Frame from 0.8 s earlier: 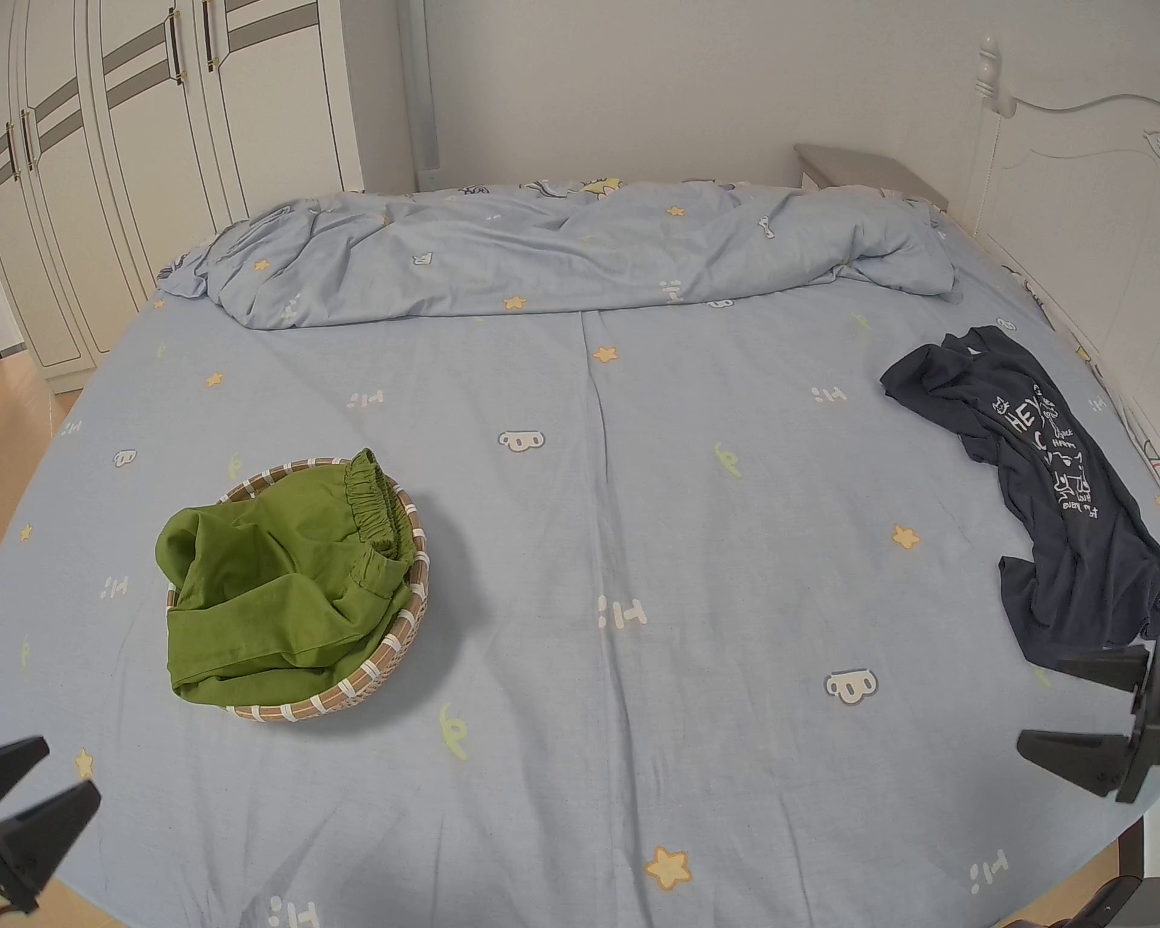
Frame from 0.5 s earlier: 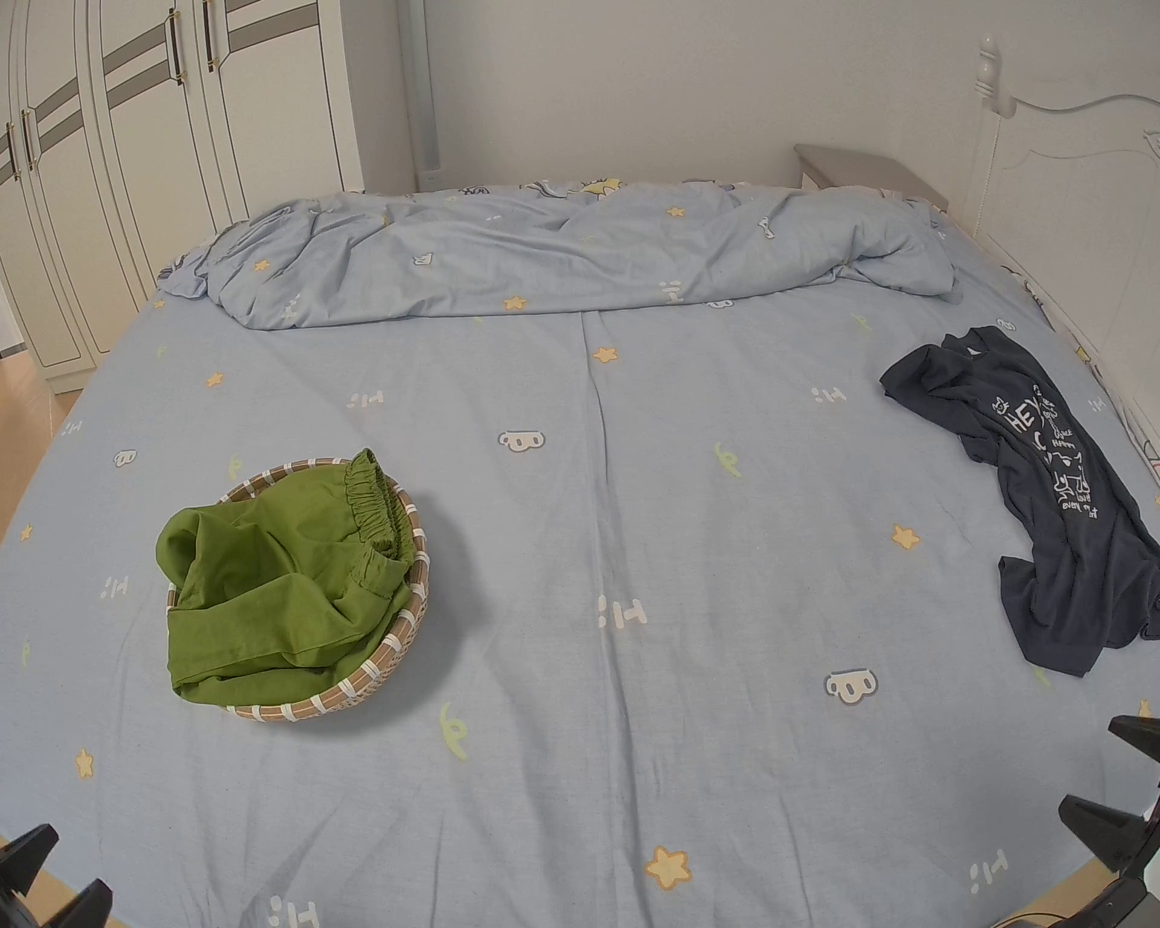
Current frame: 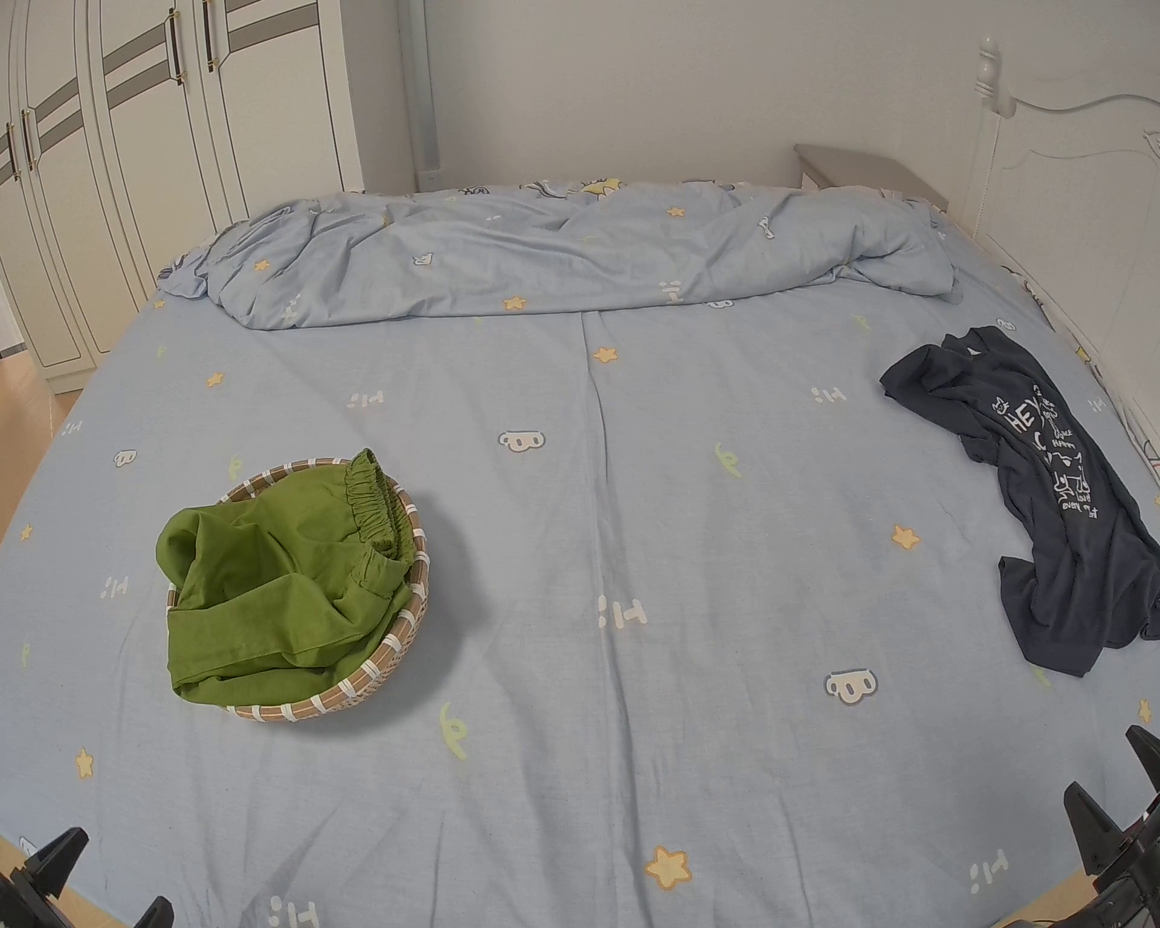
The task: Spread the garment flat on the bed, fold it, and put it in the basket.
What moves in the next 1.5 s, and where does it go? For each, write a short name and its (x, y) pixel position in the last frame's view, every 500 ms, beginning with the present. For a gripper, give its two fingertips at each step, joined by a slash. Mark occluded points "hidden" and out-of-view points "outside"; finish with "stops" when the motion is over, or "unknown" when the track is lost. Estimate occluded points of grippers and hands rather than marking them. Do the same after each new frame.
robot's left gripper: (85, 828)/(167, 898) (36, 760)/(119, 815) (52, 777)/(135, 823) (52, 778)/(134, 822)
robot's right gripper: (1068, 789)/(1128, 731) (1071, 778)/(1132, 734) (1082, 768)/(1147, 731) (1055, 796)/(1122, 749)

